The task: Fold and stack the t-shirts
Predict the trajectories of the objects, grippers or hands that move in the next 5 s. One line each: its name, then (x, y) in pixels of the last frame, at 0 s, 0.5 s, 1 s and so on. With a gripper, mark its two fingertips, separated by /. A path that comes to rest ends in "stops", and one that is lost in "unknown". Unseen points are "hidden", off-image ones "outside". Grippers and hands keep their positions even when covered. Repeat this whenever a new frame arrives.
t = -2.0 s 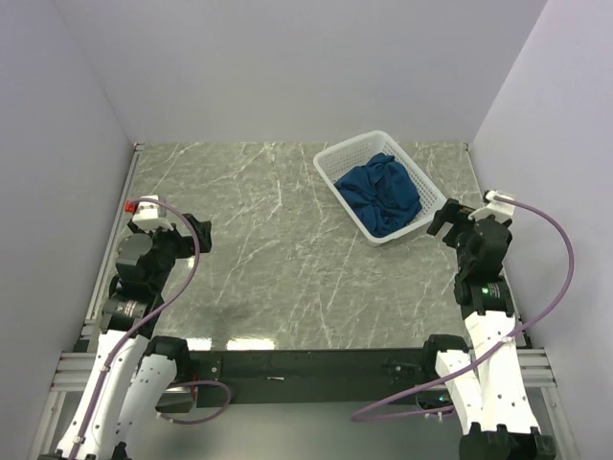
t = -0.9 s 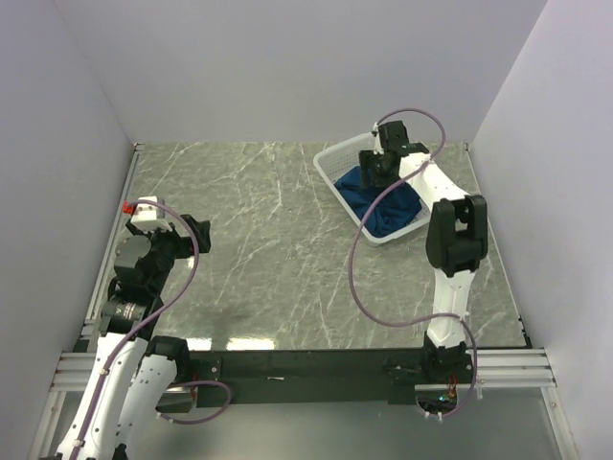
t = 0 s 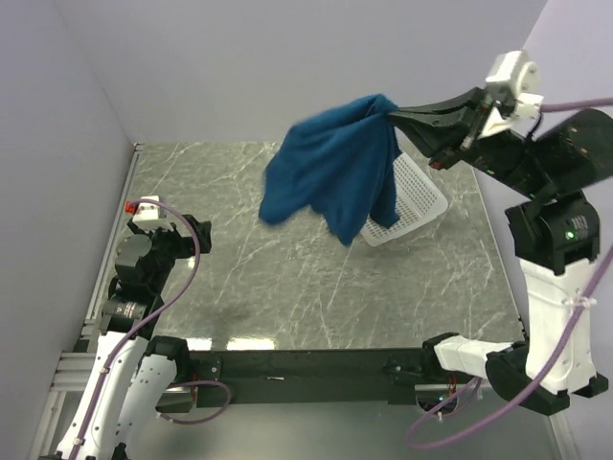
blue t-shirt with cartoon print: (335, 167) (313, 242) (309, 242) (305, 241) (305, 241) (305, 241) (305, 241) (305, 241) (294, 215) (280, 181) (191, 156)
white perforated plastic basket: (380, 187) (380, 187) (380, 187) (380, 187) (409, 178) (448, 171) (455, 173) stops
robot's left gripper: (175, 224)/(209, 222) (175, 223)/(208, 222) (174, 223)/(208, 222) (175, 223)/(208, 222) (175, 223)/(209, 222) (175, 223)/(209, 222) (187, 220)/(219, 223) (255, 238)/(279, 240) (286, 224)/(305, 216) (292, 198)/(292, 198) (108, 44)/(108, 44)
robot's right gripper: (382, 106)/(382, 106) (310, 163)/(310, 163) (316, 183)/(338, 155) (343, 225)/(360, 209) (371, 207)/(373, 205) (412, 187)/(415, 186) (410, 185)/(436, 178) (358, 255)/(366, 230) (360, 269)/(368, 245) (365, 267)/(374, 244) (369, 262)/(380, 240)

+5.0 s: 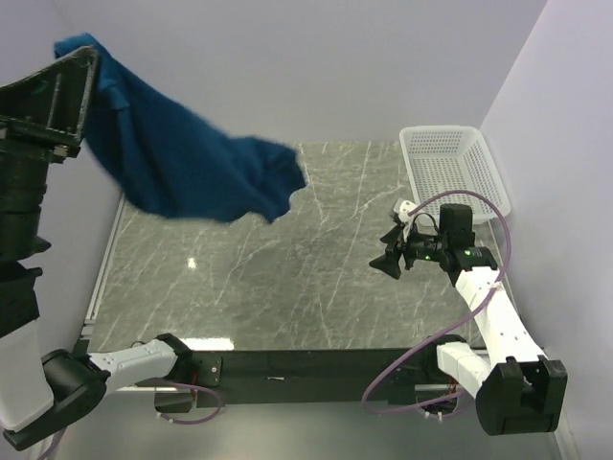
blue t-shirt with cartoon print: (178, 155) (190, 239) (291, 253) (289, 252) (288, 250) (287, 250) (297, 259) (312, 274) (313, 277) (311, 279) (308, 281)
robot's left gripper: (100, 42)/(100, 42) (235, 75)/(235, 75) (314, 179)/(337, 174) (237, 218)/(263, 213) (244, 279)/(269, 273) (252, 266)/(252, 266) (187, 181)/(190, 179) (198, 212)/(221, 201) (235, 305)/(250, 297) (229, 272)/(229, 272) (220, 294)/(234, 278)
robot's right gripper: (369, 262)/(380, 240) (370, 263)/(380, 242) (373, 259)/(384, 238) (338, 272)/(349, 256) (332, 277)/(342, 267) (339, 270)/(339, 270) (407, 275)/(407, 275) (406, 299)/(415, 277) (366, 289)/(370, 269) (364, 272)/(373, 254) (335, 259)/(343, 246)

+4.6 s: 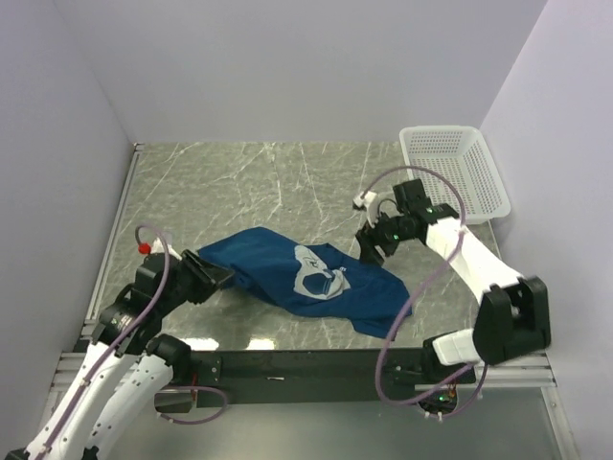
blue t-shirt with cartoon print: (310, 279) (307, 281) (314, 274) (328, 261) (328, 262) (328, 264) (326, 270) (321, 279) stops
robot's left gripper: (227, 278)/(232, 272) (219, 290)/(232, 275) (220, 288)/(233, 272) (228, 283)/(243, 268) (236, 299)/(253, 285) (241, 295)/(244, 292) (226, 272)/(226, 272) (216, 279)/(232, 264) (227, 273)/(246, 260) stops
robot's right gripper: (360, 261)/(370, 245) (330, 263)/(338, 250) (350, 233)/(350, 233) (374, 206)/(395, 195) (372, 275)/(381, 259) (380, 315)/(384, 299) (376, 326)/(376, 326) (381, 268)/(387, 256) (369, 232)/(380, 227) (373, 229)/(373, 229) (376, 179)/(376, 179)

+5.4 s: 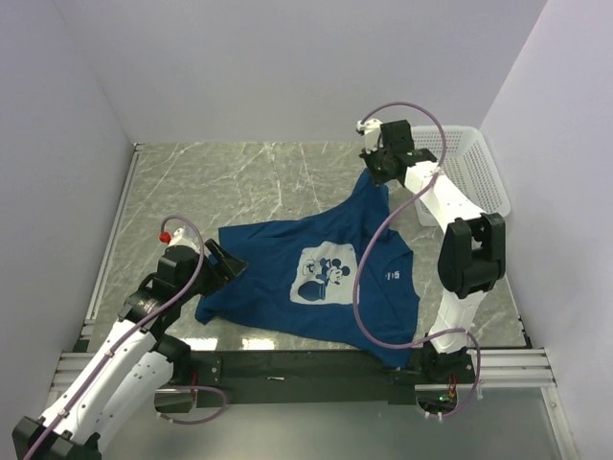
blue t-shirt with cartoon print: (322, 276) (320, 280) (318, 280) (317, 279) (315, 278) (314, 277) (298, 268) (288, 263) stops
robot's left gripper: (226, 277)/(245, 264) (223, 275)/(242, 262) (220, 268)/(238, 253) (208, 249)/(222, 233) (214, 238)/(224, 230) (222, 230)/(222, 230) (200, 198)/(200, 198) (185, 190)/(199, 181) (175, 225)/(188, 210) (179, 216)/(191, 203) (185, 212)/(195, 200)
robot's right gripper: (371, 177)/(371, 177) (299, 214)/(306, 202) (350, 192)/(363, 183) (363, 235)/(375, 226) (370, 247)/(382, 237) (375, 251)/(387, 241) (378, 254)/(390, 244) (370, 231)/(382, 222) (361, 226)/(373, 220) (340, 194)/(354, 188) (312, 190)/(326, 189)

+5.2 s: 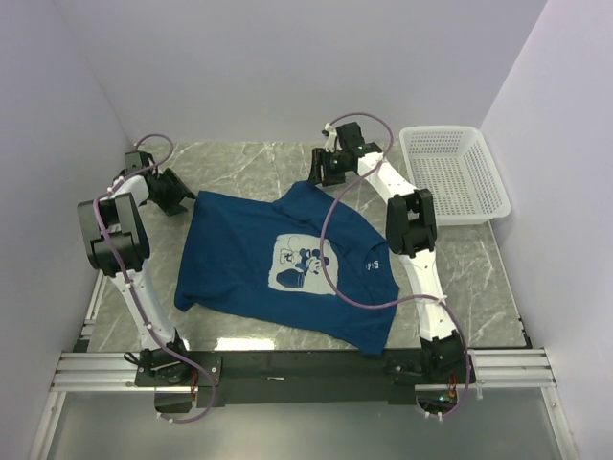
blue t-shirt with cartoon print: (286, 263) (286, 263) (286, 263) (286, 262) (287, 262) (286, 236) (285, 226) (285, 222) (285, 263) (284, 261) (283, 251)
robot's left gripper: (187, 208)/(197, 197) (188, 207)/(198, 196) (190, 204)/(200, 194) (191, 200)/(200, 191) (208, 194)/(208, 194) (198, 172)/(198, 172) (86, 91)/(86, 91) (67, 103)/(67, 103) (176, 167)/(176, 167) (198, 181)/(198, 181) (197, 174)/(197, 174)
robot's right gripper: (307, 186)/(321, 186) (302, 182)/(311, 183) (302, 182)/(302, 182) (310, 177)/(310, 177) (310, 175)/(310, 175) (327, 147)/(327, 147) (457, 55)/(457, 55) (524, 47)/(524, 47) (379, 133)/(379, 133) (345, 145)/(345, 145) (349, 140)/(349, 140)

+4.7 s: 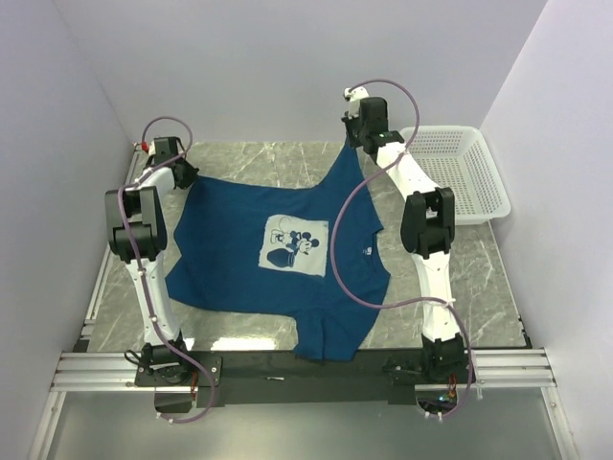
blue t-shirt with cartoon print: (284, 253) (283, 250) (283, 250) (283, 250) (282, 245) (323, 192) (297, 239) (287, 270) (278, 257) (274, 255) (273, 256)
robot's left gripper: (196, 177)/(196, 177) (199, 174)/(199, 174) (201, 172)/(201, 172) (200, 172)/(200, 172) (197, 175)/(197, 175) (115, 127)/(115, 127) (94, 135)/(94, 135) (180, 180)/(180, 180) (192, 178)/(192, 178) (189, 172)/(189, 172) (193, 177)/(193, 177)
robot's right gripper: (349, 136)/(349, 136) (350, 143)/(350, 143) (350, 143)/(350, 143) (349, 143)/(349, 143) (351, 149)/(351, 149) (482, 68)/(482, 68) (503, 82)/(503, 82) (377, 139)/(377, 139) (344, 151)/(344, 151) stops

